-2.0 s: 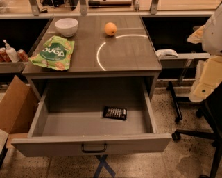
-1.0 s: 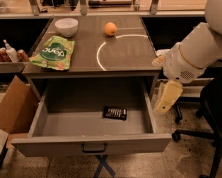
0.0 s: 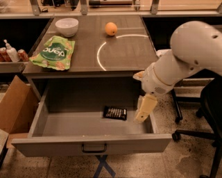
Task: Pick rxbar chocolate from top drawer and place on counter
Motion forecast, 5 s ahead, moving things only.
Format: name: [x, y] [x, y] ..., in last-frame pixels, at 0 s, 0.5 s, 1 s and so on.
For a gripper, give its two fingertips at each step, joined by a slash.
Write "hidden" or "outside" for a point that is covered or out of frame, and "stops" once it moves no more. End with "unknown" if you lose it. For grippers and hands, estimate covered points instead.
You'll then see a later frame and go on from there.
robot gripper with yellow fingers: [137, 121]/[134, 76] [127, 126]/[126, 83] [123, 127]/[123, 86] [119, 127]/[120, 88] [114, 127]/[117, 90] [110, 126]/[114, 92] [108, 127]/[112, 93] [109, 127]/[114, 95] [109, 129]/[114, 97] [110, 131]/[115, 99] [111, 133]/[117, 100]

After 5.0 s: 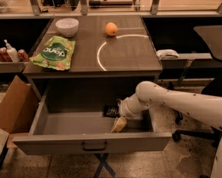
black chocolate rxbar: [115, 112] [115, 112] [115, 112] [115, 112] [114, 111] [114, 110] [114, 111] [115, 105] [117, 92] [119, 80] [120, 69]
robot gripper with yellow fingers: [111, 133]/[117, 100] [110, 133]/[117, 101] [110, 125]/[115, 103] [111, 117]/[113, 105] [111, 116]/[112, 103] [110, 115]/[111, 102] [111, 116]/[111, 103] [112, 110]/[112, 96] [114, 98]/[114, 83] [116, 85]/[116, 70] [116, 74]/[117, 60]

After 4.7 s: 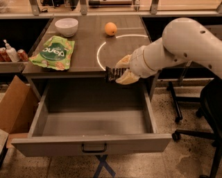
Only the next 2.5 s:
black chocolate rxbar: [120, 75] [120, 65] [120, 55] [118, 51] [115, 50] [115, 57]
robot gripper with yellow fingers: [117, 81]/[116, 66] [116, 70]/[117, 56] [116, 60]/[118, 47] [114, 55]/[116, 44] [111, 54]/[114, 43] [113, 63]/[122, 33]

